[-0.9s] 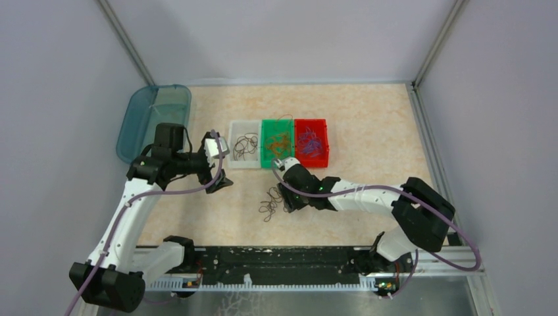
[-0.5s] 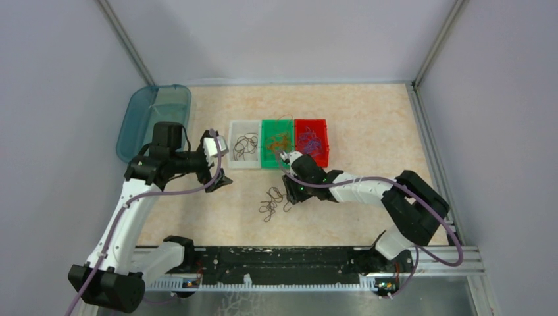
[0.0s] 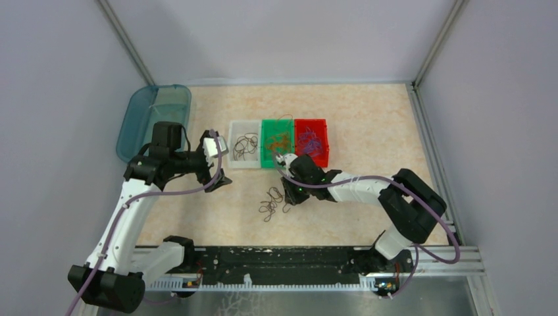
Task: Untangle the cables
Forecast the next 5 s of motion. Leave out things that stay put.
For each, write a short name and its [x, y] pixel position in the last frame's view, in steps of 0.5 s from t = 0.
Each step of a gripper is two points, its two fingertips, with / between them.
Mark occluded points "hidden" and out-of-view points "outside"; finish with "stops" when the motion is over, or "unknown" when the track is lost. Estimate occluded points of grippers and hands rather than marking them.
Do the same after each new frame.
thin dark brown cable: [273, 203] [269, 194] [248, 171] [236, 200] [233, 185] [239, 187] [247, 194] [238, 189] [235, 179] [235, 169] [237, 160]
robot's left gripper: [223, 155]/[231, 180] [222, 154]/[231, 179] [223, 148]/[232, 175] [227, 155]/[233, 185] [234, 170]/[235, 185] [234, 177]/[234, 177] [233, 169]/[233, 169] [232, 166]/[232, 166] [230, 160]/[230, 160] [229, 154]/[229, 154] [226, 147]/[226, 147]
robot's right gripper: [285, 201]/[288, 199] [283, 194]/[283, 194] [249, 169]/[249, 169] [239, 178]/[239, 177] [231, 177]/[231, 177] [235, 175]/[238, 170] [257, 184]/[263, 171] [251, 186]/[255, 168] [281, 174]/[288, 151] [237, 184]/[241, 164] [224, 186]/[227, 177]

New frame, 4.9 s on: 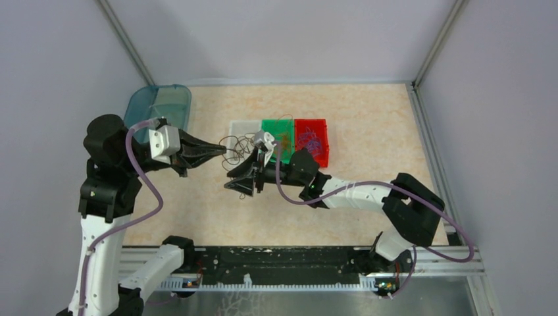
thin dark brown cable: [237, 160] [234, 163] [230, 152] [230, 142] [234, 135] [239, 128] [241, 126] [244, 143] stops
robot's left gripper: [226, 149]/[226, 149] [216, 130]/[216, 130] [206, 105]/[206, 105] [208, 91]/[208, 91] [220, 97]/[220, 97] [229, 93]/[229, 93] [234, 96]/[234, 96] [235, 135]/[236, 136] [228, 124]/[243, 141] [201, 118]/[221, 130] [201, 156]/[220, 163]
robot's right gripper: [224, 185]/[226, 175] [233, 197]/[235, 189] [240, 203]/[242, 197] [252, 190]/[259, 180] [261, 147]/[269, 136] [288, 157]/[302, 149] [302, 163]/[318, 156] [319, 160]/[338, 157] [325, 160]/[351, 159] [369, 157]/[394, 167] [383, 160]/[406, 173]

